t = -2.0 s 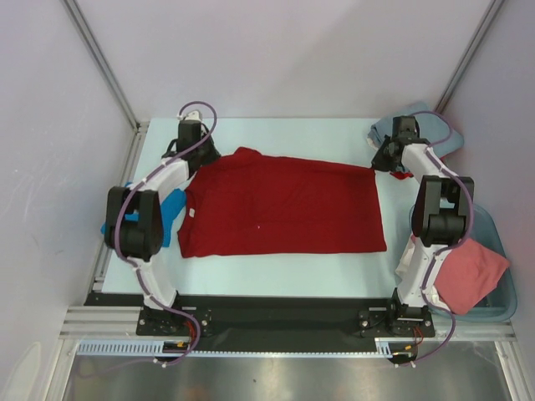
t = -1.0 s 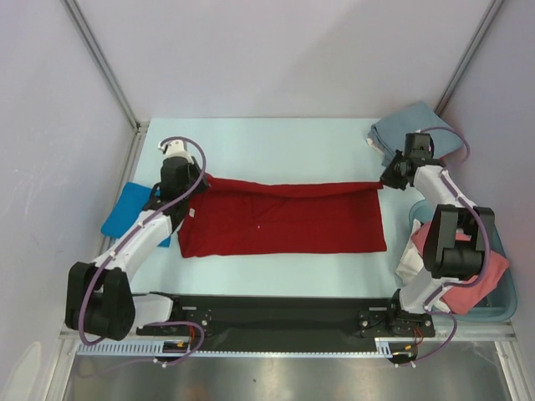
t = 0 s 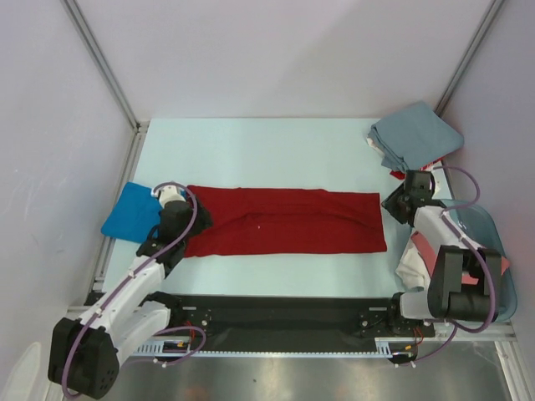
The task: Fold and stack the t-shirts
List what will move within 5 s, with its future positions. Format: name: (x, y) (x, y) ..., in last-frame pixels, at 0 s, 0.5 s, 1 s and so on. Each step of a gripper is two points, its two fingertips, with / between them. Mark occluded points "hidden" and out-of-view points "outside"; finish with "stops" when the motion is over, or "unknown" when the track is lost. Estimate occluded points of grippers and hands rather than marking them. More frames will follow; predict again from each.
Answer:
robot's left gripper: (190, 221)/(208, 213) (197, 203)/(218, 196) (203, 202)/(223, 196) (199, 202)/(221, 196) (189, 204)/(209, 195) (191, 200)/(210, 192) (192, 198)/(203, 194) (194, 196)/(198, 194) stops
robot's right gripper: (385, 205)/(392, 212) (337, 193)/(344, 196) (314, 206)/(320, 208) (309, 216)/(316, 217) (262, 186)/(272, 188) (242, 194)/(251, 197) (230, 200)/(234, 201) (236, 215)/(238, 216) (244, 237)/(247, 237) (251, 249)/(261, 248) (237, 222)/(247, 222)

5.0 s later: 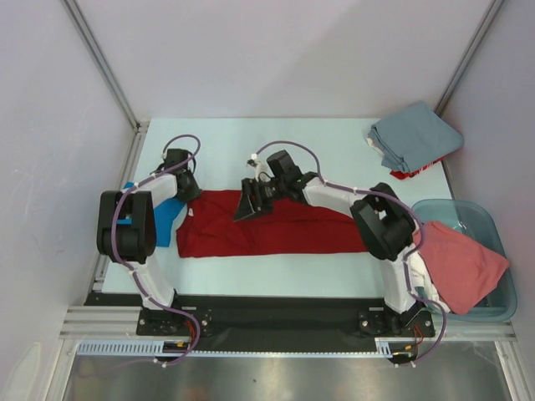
robot's left gripper: (193, 198)/(196, 197) (192, 198)/(192, 198) (189, 197)/(189, 197) (190, 198)/(190, 198) (190, 199)/(190, 199) (187, 200)/(192, 197) (178, 201)/(197, 190) (209, 217)/(228, 209) (213, 224)/(231, 216) (237, 186)/(254, 180) (288, 159)/(306, 156)
robot's right gripper: (234, 220)/(244, 220) (217, 211)/(227, 214) (211, 208)/(220, 211) (212, 229)/(218, 231) (209, 242)/(214, 244) (206, 270)/(215, 269) (274, 219)/(287, 219) (337, 233)/(351, 235) (345, 240)/(358, 243) (293, 265)/(307, 263) (257, 244)/(273, 243)

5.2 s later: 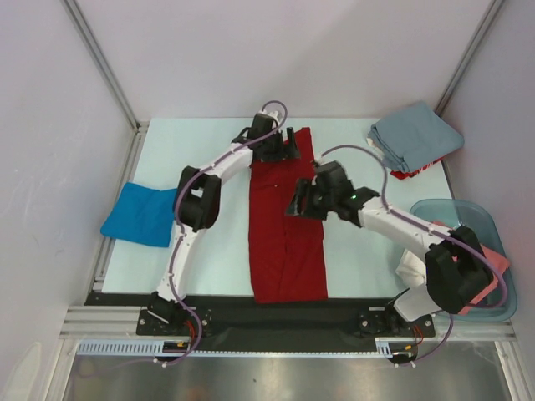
dark red t-shirt: (287, 221) (287, 221) (287, 221) (287, 216) (288, 209) (288, 209) (288, 209) (288, 209) (289, 211) (290, 217) (290, 218)
robot's left gripper: (279, 158)/(299, 156) (256, 155)/(277, 152) (245, 168)/(263, 162) (256, 146)/(264, 143) (243, 135)/(258, 124) (238, 164)/(254, 154) (241, 231)/(260, 228) (246, 271)/(261, 271) (256, 282)/(264, 281) (250, 291)/(252, 291) (246, 293)/(260, 292)
robot's right gripper: (286, 213)/(300, 215) (314, 181)/(325, 187) (307, 157)/(316, 163) (307, 150)/(307, 150) (316, 146)/(317, 147) (321, 165)/(329, 172) (319, 236)/(332, 239) (323, 283)/(328, 284) (327, 289)/(327, 289) (330, 295)/(330, 295) (324, 287)/(324, 287)

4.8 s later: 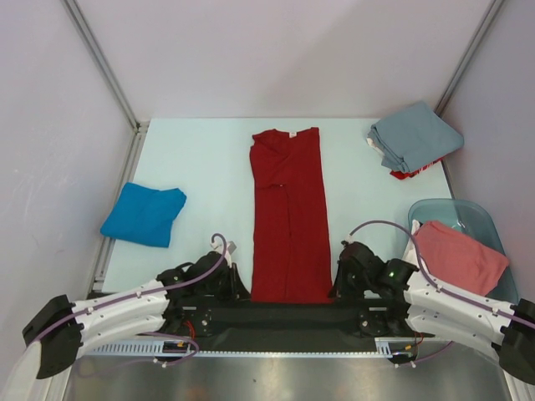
dark red t-shirt: (290, 218) (290, 218) (290, 218) (289, 198) (289, 185) (289, 180) stops
robot's left gripper: (249, 296)/(249, 296) (247, 293)/(258, 292) (256, 293)/(256, 293) (256, 255)/(256, 255) (262, 201)/(262, 201) (260, 185)/(260, 185) (248, 182)/(267, 170) (250, 224)/(263, 219) (253, 221)/(266, 217) (261, 217)/(263, 217) (258, 224)/(258, 224)
robot's right gripper: (330, 297)/(330, 297) (325, 287)/(325, 287) (327, 291)/(327, 291) (330, 248)/(330, 248) (329, 194)/(329, 194) (323, 176)/(323, 176) (319, 169)/(335, 177) (326, 215)/(335, 220) (324, 220)/(329, 223) (326, 222)/(326, 222) (326, 224)/(326, 224)

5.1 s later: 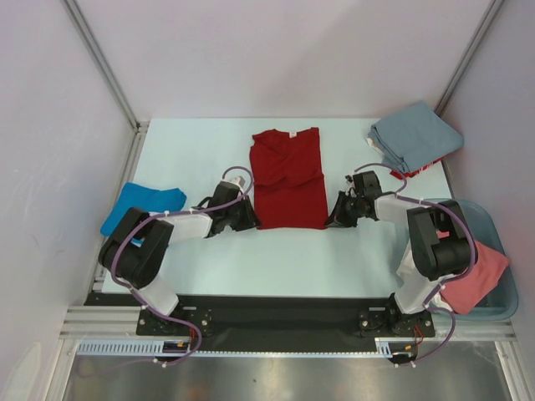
dark red t-shirt: (289, 180) (289, 180) (289, 180) (286, 179) (285, 204) (285, 218) (286, 211) (286, 206) (286, 200) stops
robot's left gripper: (256, 225)/(260, 224) (250, 229)/(263, 225) (262, 227)/(264, 227) (258, 201)/(258, 201) (245, 257)/(245, 257) (247, 274)/(247, 274) (248, 231)/(248, 231) (250, 203)/(250, 203) (251, 187)/(251, 187) (238, 176)/(257, 167) (213, 195)/(238, 188)
robot's right gripper: (326, 225)/(326, 225) (323, 225)/(330, 227) (324, 227)/(324, 227) (324, 188)/(324, 188) (329, 252)/(329, 252) (332, 266)/(332, 266) (334, 218)/(334, 218) (331, 191)/(331, 191) (326, 173)/(326, 173) (319, 156)/(335, 163) (319, 192)/(334, 198)

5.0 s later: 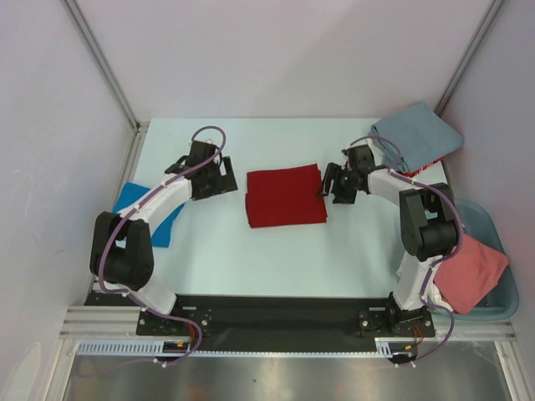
dark red t-shirt: (286, 196) (286, 196) (286, 196) (292, 199) (307, 207) (324, 217) (325, 218) (325, 218) (325, 218) (324, 216) (315, 217)
folded bright blue t-shirt: (143, 215) (143, 215) (143, 215) (143, 215) (177, 207) (221, 197) stops
robot's left gripper: (209, 195)/(234, 188) (169, 200)/(196, 198) (166, 215)/(182, 216) (169, 218)/(170, 218) (193, 209)/(193, 209) (252, 193)/(272, 194) (275, 201)/(299, 201) (286, 209)/(306, 209) (293, 202)/(307, 202) (302, 199)/(302, 199) (290, 200)/(290, 200)
robot's right gripper: (318, 195)/(334, 200) (312, 198)/(325, 202) (312, 199)/(323, 202) (321, 205)/(321, 205) (339, 218)/(339, 218) (359, 229)/(369, 235) (361, 222)/(373, 230) (359, 211)/(371, 218) (359, 205)/(370, 210) (359, 204)/(359, 204) (349, 198)/(349, 198)

